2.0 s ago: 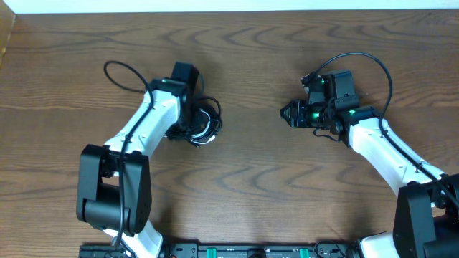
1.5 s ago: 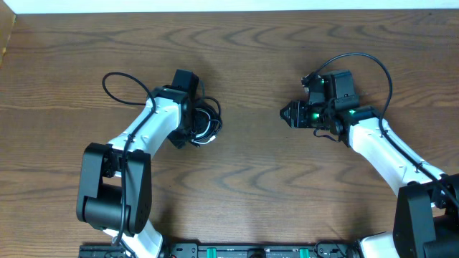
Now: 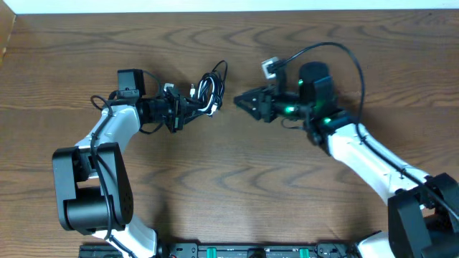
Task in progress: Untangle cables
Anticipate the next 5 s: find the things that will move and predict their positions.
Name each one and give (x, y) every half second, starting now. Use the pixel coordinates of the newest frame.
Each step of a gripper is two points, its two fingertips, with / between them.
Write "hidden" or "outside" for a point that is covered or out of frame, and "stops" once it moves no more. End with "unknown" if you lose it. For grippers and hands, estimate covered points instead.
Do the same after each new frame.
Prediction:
black cable: (211, 87) (212, 86) (209, 91) (204, 104) (203, 107) (204, 109) (208, 108) (216, 107) (220, 106) (222, 105) (222, 109)
white cable: (207, 95) (208, 95) (206, 99) (199, 107) (198, 109) (199, 110) (202, 109) (209, 107) (215, 106) (217, 107) (218, 109)
robot's left gripper: (206, 108)/(206, 106) (208, 107)/(209, 105) (206, 109)/(207, 107) (188, 115)/(189, 114) (187, 115)/(188, 114) (187, 116)/(188, 114) (192, 114)/(193, 113) (198, 113)/(199, 112) (206, 111)/(207, 110) stops
robot's right gripper: (234, 100)/(242, 97) (213, 107)/(218, 104) (221, 88)/(221, 88) (228, 82)/(231, 80) (239, 114)/(268, 110) (245, 127)/(276, 124) (245, 127)/(276, 124) (245, 127)/(276, 124) (230, 97)/(242, 95) (228, 112)/(233, 111) (233, 117)/(235, 117)

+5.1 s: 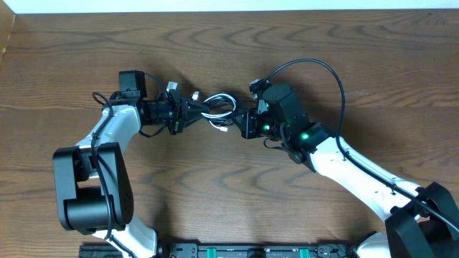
black cable: (222, 110) (221, 110) (218, 107) (207, 113) (204, 114) (203, 114) (208, 115) (211, 115) (211, 115) (203, 115) (202, 117)
white cable: (218, 110) (218, 110) (214, 107) (201, 113) (197, 114) (196, 114) (201, 115) (204, 115) (204, 115) (198, 114) (198, 117)
robot's left gripper: (207, 111)/(208, 109) (207, 111)/(207, 109) (206, 110)/(206, 109) (191, 114)/(192, 113) (182, 118)/(183, 117) (184, 118)/(185, 117) (192, 118)/(193, 117) (193, 118)/(195, 117) (193, 118)/(195, 117) (187, 119)/(188, 118) (184, 120)/(186, 118)
robot's right gripper: (232, 117)/(235, 117) (228, 115)/(232, 114) (227, 104)/(227, 104) (226, 93)/(226, 93) (230, 109)/(234, 109) (221, 119)/(228, 117) (221, 125)/(229, 122) (220, 126)/(227, 124) (223, 128)/(223, 128) (212, 111)/(212, 111) (213, 115)/(215, 114)

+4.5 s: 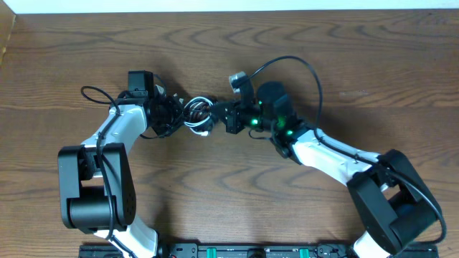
black cable: (202, 115) (203, 117) (204, 119) (204, 120) (204, 120) (206, 120) (208, 101) (211, 98) (214, 97) (215, 99) (216, 101)
white cable: (197, 114) (198, 117) (198, 120) (198, 120) (198, 120) (203, 120) (208, 101) (210, 100) (212, 103) stops
robot's left gripper: (187, 119)/(188, 118) (184, 120)/(186, 118) (182, 122)/(187, 116) (176, 126)/(186, 115) (178, 135)/(188, 123) (197, 134)/(198, 133) (201, 114)/(201, 112) (200, 99)/(200, 98) stops
robot's right gripper: (211, 110)/(211, 110) (214, 116)/(216, 116) (214, 129)/(224, 126) (218, 128)/(228, 126) (219, 128)/(229, 125) (219, 129)/(232, 126) (217, 116)/(226, 113) (226, 112)/(230, 110) (211, 112)/(218, 110) (211, 96)/(217, 95) (212, 88)/(219, 89)

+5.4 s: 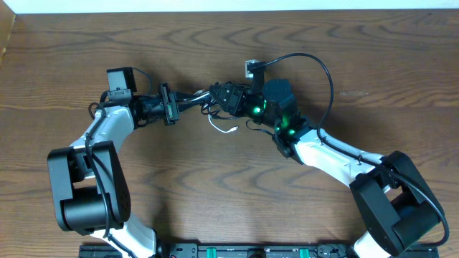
black cable: (216, 101) (216, 101) (216, 101) (216, 101) (215, 102) (213, 103) (211, 105) (211, 109) (212, 110) (214, 113) (214, 113)
white cable: (211, 105) (211, 105) (211, 105) (211, 105) (210, 106) (209, 109) (206, 111) (204, 112) stops
robot's right gripper: (211, 89)/(218, 90) (210, 90)/(216, 92) (208, 91)/(215, 93) (208, 92)/(215, 94) (207, 89)/(214, 90) (201, 96)/(208, 97) (201, 98)/(206, 99) (205, 98)/(212, 99) (208, 97)/(216, 98) (225, 97)/(228, 97) (232, 102)/(237, 103)

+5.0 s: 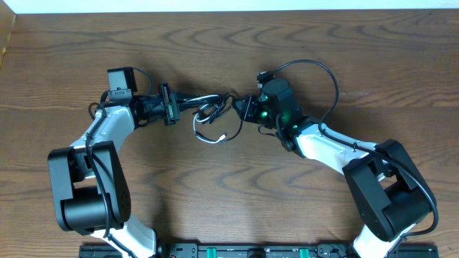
black cable: (214, 113) (214, 113) (214, 113) (214, 113) (215, 111) (218, 109) (223, 108) (225, 113) (228, 115) (232, 115) (232, 116)
white cable: (205, 115) (205, 115) (205, 115) (205, 115) (205, 114) (208, 112) (215, 112) (217, 116) (220, 116) (225, 113) (225, 114)
robot's left gripper: (201, 99)/(201, 98) (202, 99)/(201, 98) (202, 99)/(201, 98) (202, 99)/(201, 98) (202, 99)/(201, 98) (201, 99)/(201, 98) (197, 100)/(196, 98) (186, 107)/(190, 98) (192, 101)/(198, 97) (215, 110)/(225, 112) (217, 107)/(227, 109)
robot's right gripper: (232, 102)/(237, 103) (219, 105)/(224, 106) (221, 105)/(227, 106) (220, 101)/(226, 102) (222, 100)/(222, 100) (220, 97)/(220, 97) (225, 98)/(225, 98) (225, 99)/(225, 99) (232, 100)/(232, 100) (232, 93)/(232, 93) (229, 93)/(229, 93)

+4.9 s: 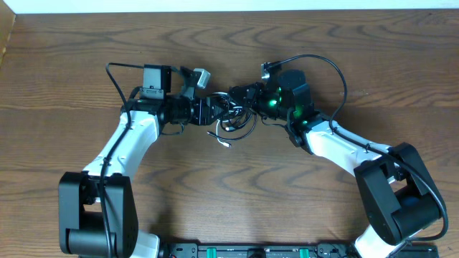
black cable: (232, 115) (232, 117) (231, 117) (229, 118) (229, 118) (230, 119) (232, 120) (233, 120) (235, 120) (237, 121) (239, 123)
white cable: (225, 113) (224, 117) (224, 115) (224, 116) (223, 116) (225, 117) (226, 118) (227, 118) (228, 119) (230, 120) (232, 123)
robot's left gripper: (216, 108)/(226, 110) (221, 107)/(231, 109) (213, 106)/(221, 106) (212, 106)/(219, 106) (210, 109)/(218, 107) (210, 108)/(218, 106) (223, 110)/(224, 110) (226, 110)/(227, 110) (228, 111)/(229, 111) (233, 112)/(233, 112) (238, 114)/(238, 114)
robot's right gripper: (230, 93)/(230, 93) (226, 95)/(226, 95) (225, 96)/(225, 96) (225, 96)/(227, 97) (219, 95)/(224, 96) (213, 94)/(227, 96) (217, 94)/(230, 97) (228, 97)/(241, 102) (232, 93)/(241, 98) (234, 94)/(241, 98) (236, 95)/(240, 97)

